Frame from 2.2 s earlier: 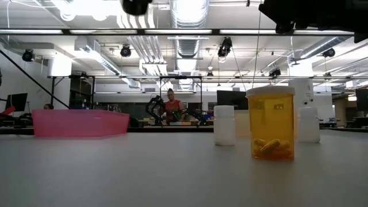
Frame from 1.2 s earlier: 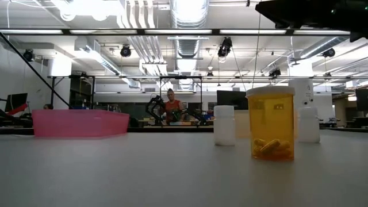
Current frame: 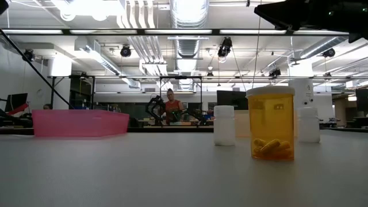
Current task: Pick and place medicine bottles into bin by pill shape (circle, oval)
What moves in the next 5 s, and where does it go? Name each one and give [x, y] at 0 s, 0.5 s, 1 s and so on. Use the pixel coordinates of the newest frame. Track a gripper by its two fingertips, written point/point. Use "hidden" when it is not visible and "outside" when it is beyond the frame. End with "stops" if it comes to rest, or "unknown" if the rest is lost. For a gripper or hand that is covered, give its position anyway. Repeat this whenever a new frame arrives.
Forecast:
small amber pill bottle: hidden hidden hidden hidden hidden [127, 70] [116, 76] [97, 87] [87, 103] [83, 110] [81, 114]
robot's left gripper: outside outside outside outside [136, 32]/[146, 8] [126, 61]/[131, 54] [112, 73]/[118, 71] [93, 81]/[100, 80] [82, 96]/[89, 97] [78, 103]/[85, 103] [77, 106]/[85, 107]
robot's right gripper: [256, 9]/[254, 10] [256, 9]/[254, 10] [256, 9]/[254, 10] [256, 10]/[254, 12] [256, 15]/[253, 17] stops

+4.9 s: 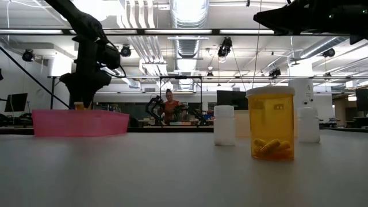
robot's left gripper: [77, 106]/[85, 106] [72, 110]/[80, 110] [72, 111]/[80, 111] [72, 110]/[80, 111] [89, 88]/[97, 88] [134, 43]/[138, 37] [144, 32]/[146, 23] [149, 34]/[150, 27] [149, 30]/[151, 25] stops
robot's right gripper: [256, 16]/[253, 18] [256, 16]/[253, 18] [256, 16]/[253, 18] [256, 18]/[253, 19] [255, 18]/[253, 19] [255, 16]/[253, 21] [251, 22]/[250, 29] [271, 54]/[273, 60] [307, 85]/[312, 86] [298, 99]/[310, 101] [304, 117]/[315, 117]

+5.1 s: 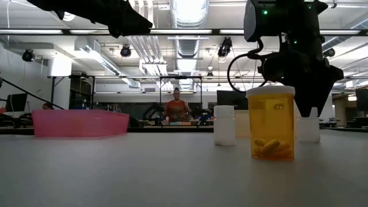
white pill bottle: [308, 125] [304, 119] [226, 30] hidden hidden hidden hidden hidden hidden hidden [227, 54]
robot's left gripper: [149, 30]/[151, 25] [149, 31]/[151, 26] [149, 31]/[151, 26] [151, 31]/[152, 27] [154, 35]/[155, 31] [154, 34]/[155, 30] [154, 34]/[155, 30] [154, 34]/[155, 30] [153, 35]/[155, 31] [144, 34]/[145, 31] [146, 36]/[146, 32]
robot's right gripper: [305, 118]/[315, 118] [302, 112]/[308, 113] [234, 23]/[234, 35] outside outside outside outside outside outside outside [217, 29]/[222, 36]

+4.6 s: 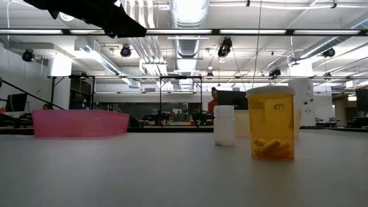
white pill bottle: hidden [227, 54] [265, 92] hidden hidden hidden hidden hidden hidden hidden hidden
robot's right gripper: outside [227, 46]/[233, 51] [260, 86]/[265, 87] [256, 104]/[261, 104] [252, 114]/[257, 114] [253, 116]/[258, 115] [252, 117]/[258, 117] [249, 109]/[256, 109] [247, 82]/[255, 84] [238, 45]/[242, 53] [251, 2]/[246, 16]

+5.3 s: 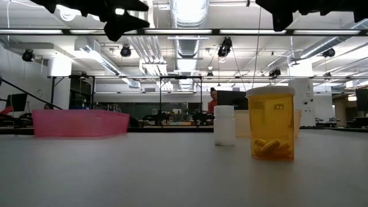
translucent pale green pill bottle: hidden hidden hidden hidden hidden hidden hidden hidden [45, 91] [126, 81] [202, 72]
robot's left gripper: [148, 24]/[147, 10] [177, 24]/[177, 11] [158, 42]/[153, 30] [39, 55]/[19, 37] outside outside outside outside [57, 73]/[52, 68] [144, 63]/[142, 59] [197, 66]/[197, 64]
robot's right gripper: outside/[256, 0] outside outside outside outside outside outside outside outside outside outside

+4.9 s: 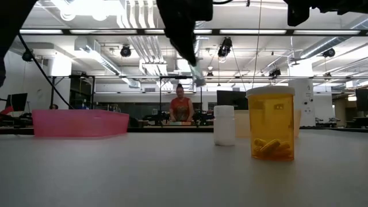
translucent pale green pill bottle: [197, 73] [234, 71] [248, 61] [252, 57] [256, 54] [258, 50] [258, 58] [259, 79] hidden hidden hidden
robot's left gripper: [192, 65]/[191, 63] [226, 66]/[228, 65] [238, 55]/[240, 54] [245, 49]/[246, 48] [248, 45]/[249, 44] [245, 46]/[248, 44] [218, 24]/[218, 20] [196, 6]/[196, 1] [186, 0]/outside stops
robot's right gripper: outside outside [271, 42]/[270, 45] [261, 53]/[261, 53] [259, 55]/[260, 55] [259, 55]/[260, 55] [257, 48]/[260, 50] [260, 80]/[262, 81] [262, 109]/[264, 109] [264, 119]/[267, 119] [263, 119]/[268, 119]

